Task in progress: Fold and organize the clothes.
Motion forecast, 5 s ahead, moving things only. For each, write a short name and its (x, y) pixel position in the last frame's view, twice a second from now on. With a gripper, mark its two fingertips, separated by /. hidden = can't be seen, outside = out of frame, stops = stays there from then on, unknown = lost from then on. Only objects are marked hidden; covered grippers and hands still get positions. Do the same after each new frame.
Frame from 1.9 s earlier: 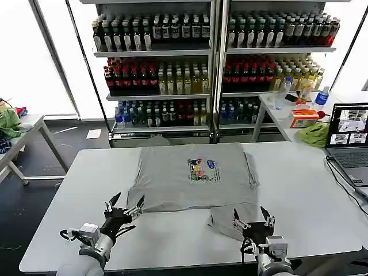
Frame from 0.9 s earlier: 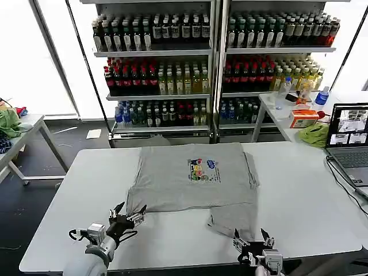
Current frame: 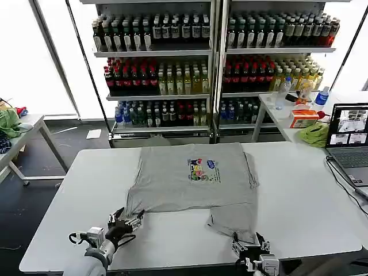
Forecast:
gray printed T-shirt: (197, 183) (197, 183) (197, 182) (197, 180) (196, 173) (195, 167) stops
robot's left gripper: (134, 208)/(134, 208) (137, 210)/(137, 210) (139, 208)/(139, 208) (138, 197)/(138, 197) (136, 183)/(136, 183) (139, 166)/(139, 166) (144, 159)/(144, 159) (143, 158)/(155, 158) (138, 159)/(154, 159) (135, 161)/(151, 161) (133, 167)/(150, 168)
robot's right gripper: (246, 234)/(246, 234) (246, 231)/(246, 231) (246, 228)/(246, 228) (247, 211)/(247, 211) (246, 183)/(246, 183) (243, 153)/(243, 153) (240, 144)/(240, 144) (230, 146)/(240, 146) (220, 148)/(236, 150) (229, 153)/(246, 156) (241, 165)/(259, 167)

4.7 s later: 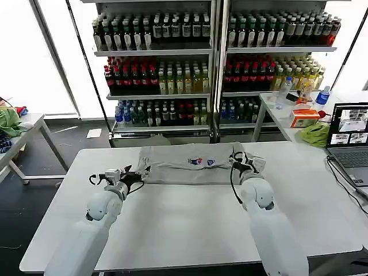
gray printed T-shirt: (195, 164) (195, 164) (195, 164) (195, 164) (195, 164) (195, 164) (195, 166) (194, 168) (195, 178) (193, 194) (193, 200)
robot's left gripper: (134, 164)/(150, 164) (135, 169)/(151, 170) (135, 170)/(151, 171) (133, 169)/(149, 170) (135, 173)/(145, 173) (140, 179)/(140, 179) (142, 182)/(142, 182) (140, 185)/(140, 185) (132, 192)/(132, 192) (126, 209)/(126, 209) (113, 218)/(134, 219)
robot's right gripper: (234, 156)/(252, 159) (246, 173)/(264, 175) (251, 178)/(270, 181) (249, 177)/(267, 179) (249, 179)/(264, 180) (252, 181)/(252, 181) (253, 181)/(253, 181) (255, 181)/(255, 181) (258, 193)/(258, 193) (258, 216)/(258, 216) (254, 223)/(277, 225)

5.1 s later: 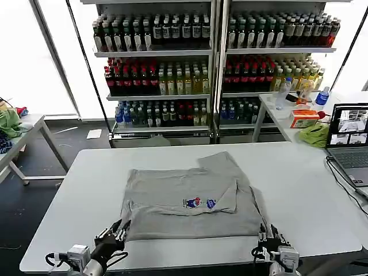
robot's left gripper: (114, 219)/(136, 220) (116, 209)/(138, 211) (117, 183)/(138, 185) (122, 159)/(140, 161) (129, 154)/(146, 155) (132, 159)/(148, 160) (128, 163)/(144, 164) (126, 167)/(142, 168) (126, 168)/(142, 169) (131, 171)/(139, 171) (137, 174)/(137, 174)
robot's right gripper: (255, 223)/(278, 225) (262, 207)/(285, 209) (257, 170)/(279, 171) (242, 134)/(261, 134) (233, 129)/(250, 128) (228, 138)/(244, 137) (224, 145)/(240, 144) (221, 150)/(236, 148) (219, 153)/(234, 151) (219, 156)/(234, 155) (229, 158)/(229, 158)

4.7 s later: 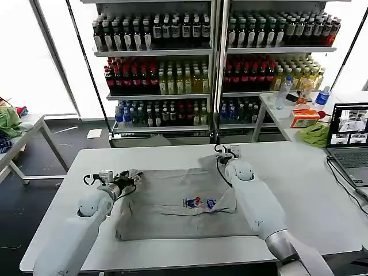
gray printed T-shirt: (193, 201) (193, 201) (193, 201) (193, 200) (193, 202) (193, 207) (193, 212) (193, 214) stops
robot's left gripper: (136, 172)/(136, 172) (138, 175)/(138, 175) (137, 173)/(137, 173) (133, 168)/(133, 168) (129, 170)/(129, 170) (131, 182)/(131, 182) (134, 195)/(135, 196) (122, 193)/(141, 198) (117, 193)/(136, 196) (121, 201)/(140, 201) (131, 208)/(131, 208)
robot's right gripper: (227, 157)/(227, 157) (230, 158)/(230, 158) (229, 156)/(229, 156) (232, 149)/(232, 149) (238, 150)/(238, 150) (247, 174)/(247, 174) (253, 201)/(253, 201) (246, 209)/(266, 210) (255, 188)/(277, 190) (256, 182)/(279, 184) (255, 178)/(277, 180)

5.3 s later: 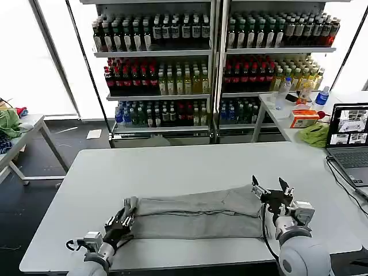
gray printed T-shirt: (194, 215) (180, 214) (111, 208) (79, 201) (99, 206) (108, 208) (110, 208) stops
robot's left gripper: (131, 210)/(131, 210) (120, 207)/(120, 207) (56, 185)/(56, 185) (16, 164)/(16, 164) (68, 174)/(68, 174) (112, 186)/(112, 186) (132, 188)/(132, 188) (134, 193)/(152, 198) (135, 184)/(152, 185) (100, 172)/(118, 170) (85, 185)/(103, 182)
robot's right gripper: (254, 176)/(277, 177) (256, 170)/(278, 171) (253, 170)/(274, 171) (254, 174)/(276, 175) (259, 180)/(281, 182) (265, 186)/(288, 190) (266, 193)/(289, 197) (264, 194)/(287, 198) (261, 192)/(283, 194) (254, 187)/(276, 189) (253, 189)/(275, 191)

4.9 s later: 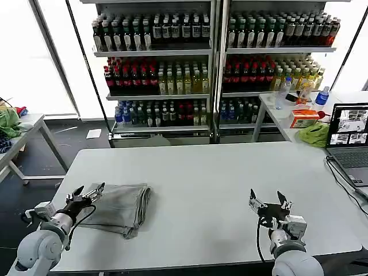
gray printed T-shirt: (112, 208) (112, 208) (112, 208) (112, 208) (107, 207) (88, 203) (52, 194) (66, 197) (104, 197) (142, 197) (162, 201)
robot's left gripper: (86, 182)/(104, 179) (81, 191)/(99, 188) (81, 197)/(98, 194) (93, 199)/(93, 199) (92, 198)/(92, 198) (75, 191)/(75, 191) (24, 173)/(24, 173) (55, 172)/(55, 172) (132, 179)/(132, 179) (152, 181)/(170, 186) (178, 177)/(195, 179)
robot's right gripper: (253, 189)/(276, 190) (253, 191)/(275, 192) (252, 191)/(274, 192) (253, 191)/(275, 192) (251, 190)/(273, 192) (251, 188)/(273, 190) (250, 188)/(271, 189) (254, 189)/(276, 191) (258, 192)/(280, 194) (253, 192)/(275, 194) (245, 192)/(267, 193)

